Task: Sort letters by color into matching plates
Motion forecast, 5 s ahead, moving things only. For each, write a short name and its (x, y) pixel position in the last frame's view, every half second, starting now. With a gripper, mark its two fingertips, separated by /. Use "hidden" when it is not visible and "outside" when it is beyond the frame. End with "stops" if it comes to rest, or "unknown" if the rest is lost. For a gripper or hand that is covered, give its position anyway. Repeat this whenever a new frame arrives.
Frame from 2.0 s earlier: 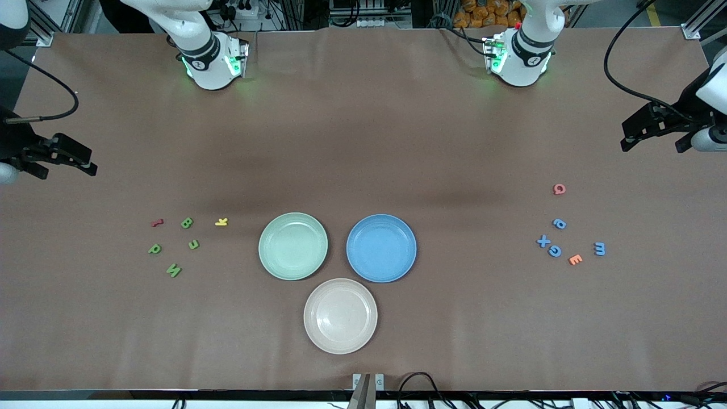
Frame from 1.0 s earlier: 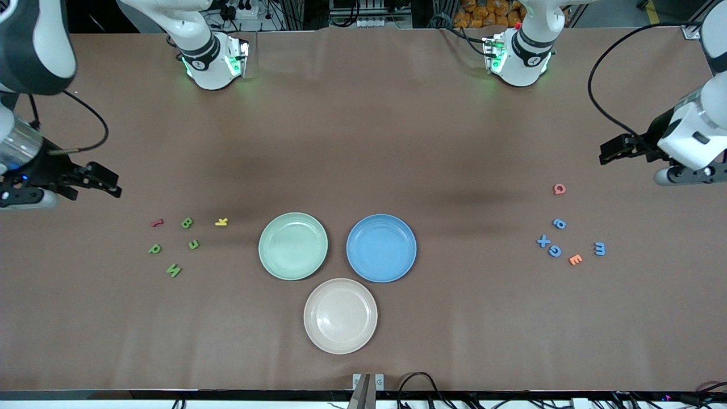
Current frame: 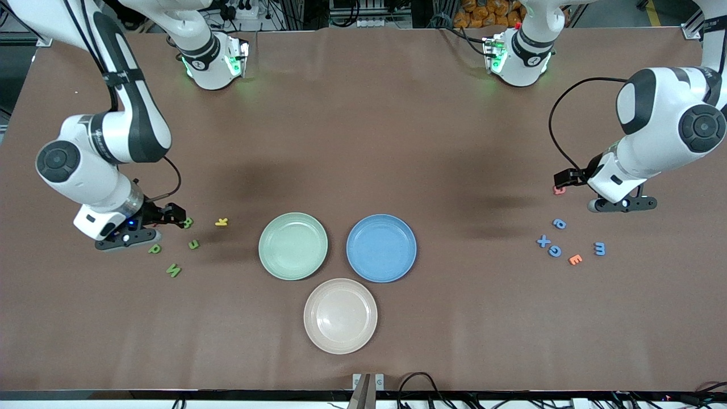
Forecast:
robot's left gripper: (558, 186)/(593, 185) (557, 191)/(591, 188) (571, 201)/(602, 196) (583, 210)/(611, 199) (584, 216)/(609, 201) (574, 226)/(594, 206) (569, 232)/(585, 211) (561, 233)/(576, 212) (557, 234)/(572, 213) stops
robot's right gripper: (147, 233)/(181, 225) (159, 238)/(191, 229) (173, 241)/(202, 230) (172, 244)/(197, 233) (174, 245)/(195, 236) (178, 247)/(198, 239) (182, 248)/(200, 240) (188, 248)/(196, 244) (188, 251)/(195, 247) (195, 251)/(203, 249) (217, 248)/(225, 246)

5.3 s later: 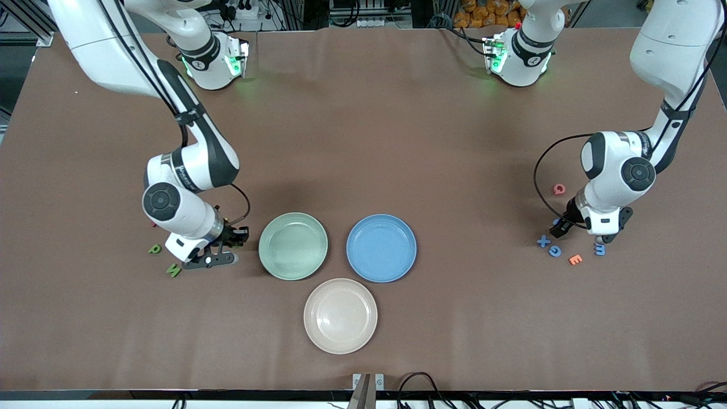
small rounded blue letter: (559, 224) (559, 222) hidden hidden hidden hidden hidden hidden hidden (389, 253) (389, 253)
robot's left gripper: (554, 232)/(566, 216) (558, 228)/(563, 222) (549, 227)/(554, 221) (525, 226)/(530, 220) (491, 229)/(498, 223) (460, 233)/(468, 229) (429, 235)/(437, 231) (402, 239)/(410, 234) (385, 243)/(393, 237) (388, 250)/(411, 234) (435, 255)/(458, 235)
robot's right gripper: (233, 244)/(241, 243) (250, 238)/(259, 238) (269, 232)/(277, 232) (271, 230)/(282, 230) (260, 230)/(290, 232) (236, 235)/(269, 236) (205, 242)/(238, 241) (162, 248)/(194, 252) (148, 254)/(178, 261) (143, 252)/(170, 264) (153, 253)/(174, 270)

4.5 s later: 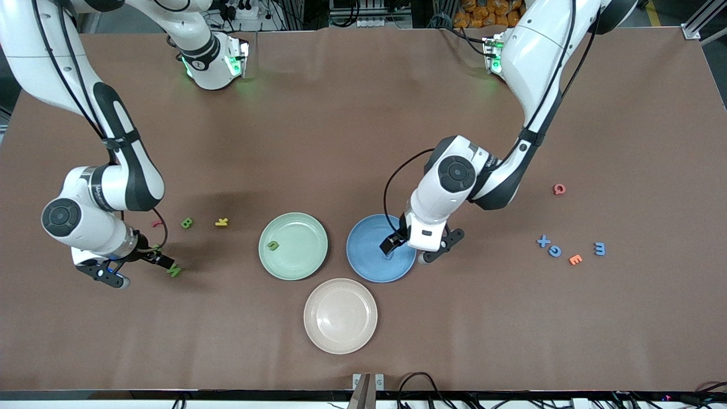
green letter N: (174, 270) (174, 270) (174, 270) (174, 270) (174, 270) (174, 270) (175, 270) (180, 272) (195, 274) (221, 272) (244, 265)
robot's left gripper: (387, 250)/(410, 234) (434, 255)/(457, 235) (477, 248)/(503, 230) (523, 244)/(548, 225) (540, 249)/(563, 230) (552, 246)/(573, 227) (561, 255)/(577, 233) (554, 259)/(567, 235) (552, 264)/(564, 239) stops
robot's right gripper: (143, 252)/(170, 264) (153, 252)/(174, 270) (159, 261)/(179, 278) (162, 266)/(179, 281) (163, 267)/(179, 280) (164, 267)/(178, 280) (167, 268)/(179, 278) (171, 271)/(178, 277) (186, 277)/(193, 283) (218, 274)/(226, 279) (241, 260)/(250, 265)

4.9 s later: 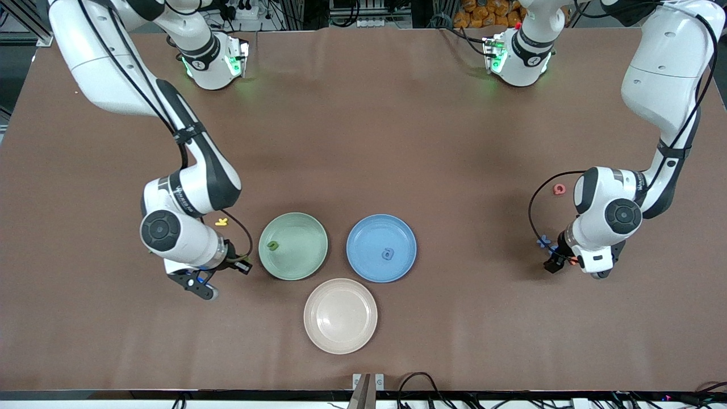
green letter N: (244, 265) hidden hidden hidden (292, 243) stops
blue letter G: (554, 251) (554, 251) (554, 251) (551, 249) (525, 243) hidden hidden hidden (365, 251) stops
robot's left gripper: (548, 265)/(561, 241) (554, 260)/(560, 250) (555, 259)/(561, 250) (552, 257)/(557, 247) (530, 251)/(536, 241) (476, 244)/(482, 234) (421, 241)/(428, 232) (389, 245)/(397, 235) (390, 255)/(410, 234) (409, 246)/(437, 232) (457, 253)/(483, 235)
robot's right gripper: (238, 261)/(247, 266) (268, 249)/(277, 253) (279, 237)/(289, 240) (273, 234)/(292, 242) (262, 235)/(292, 246) (246, 236)/(276, 249) (212, 236)/(242, 252) (184, 232)/(211, 251) (152, 229)/(178, 249) (127, 233)/(152, 254) (116, 236)/(141, 257)

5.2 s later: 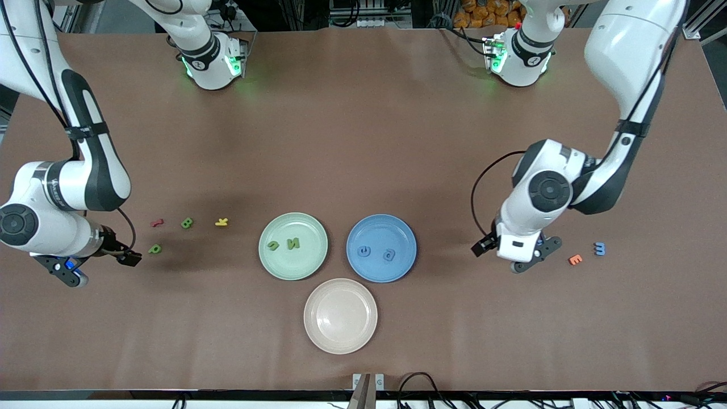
robot's left gripper: (479, 251)/(505, 233) (513, 235)/(540, 220) (543, 237)/(567, 221) (549, 246)/(570, 229) (539, 250)/(560, 231) (535, 251)/(554, 231) (538, 253)/(556, 232) (532, 254)/(550, 233) (531, 255)/(550, 235) (531, 255)/(549, 235) (533, 252)/(544, 241)
robot's right gripper: (114, 237)/(138, 257) (120, 242)/(142, 259) (129, 244)/(148, 258) (135, 244)/(152, 257) (144, 245)/(159, 257) (147, 246)/(159, 256) (147, 246)/(159, 255) (148, 246)/(160, 255) (154, 248)/(160, 252) (159, 251)/(165, 255) (183, 255)/(188, 260)

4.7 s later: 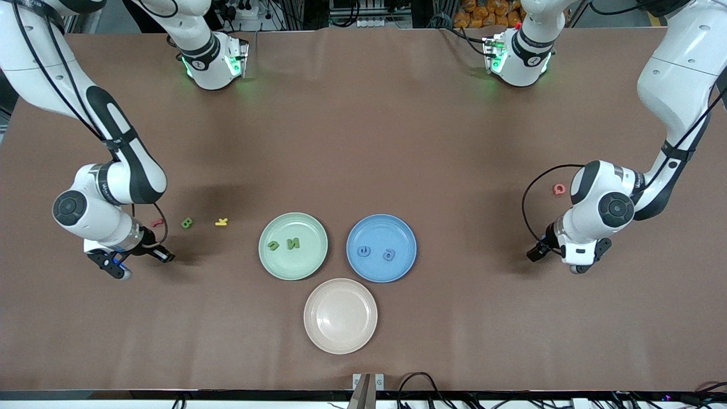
green letter P: hidden hidden hidden (250, 250) (261, 243) (273, 236) (283, 231) stops
robot's left gripper: (531, 255)/(550, 236) (534, 251)/(541, 244) (535, 250)/(543, 242) (534, 241)/(543, 234) (528, 241)/(537, 233) (484, 237)/(493, 229) (454, 233)/(463, 226) (420, 242)/(429, 235) (390, 240)/(399, 234) (377, 232)/(400, 222) (405, 234)/(435, 221)
robot's right gripper: (166, 254)/(172, 258) (195, 255)/(200, 260) (222, 252)/(227, 258) (245, 245)/(250, 251) (261, 240)/(267, 245) (270, 235)/(276, 241) (261, 228)/(280, 245) (244, 232)/(264, 250) (205, 232)/(228, 249) (185, 231)/(208, 247) (178, 225)/(195, 238)

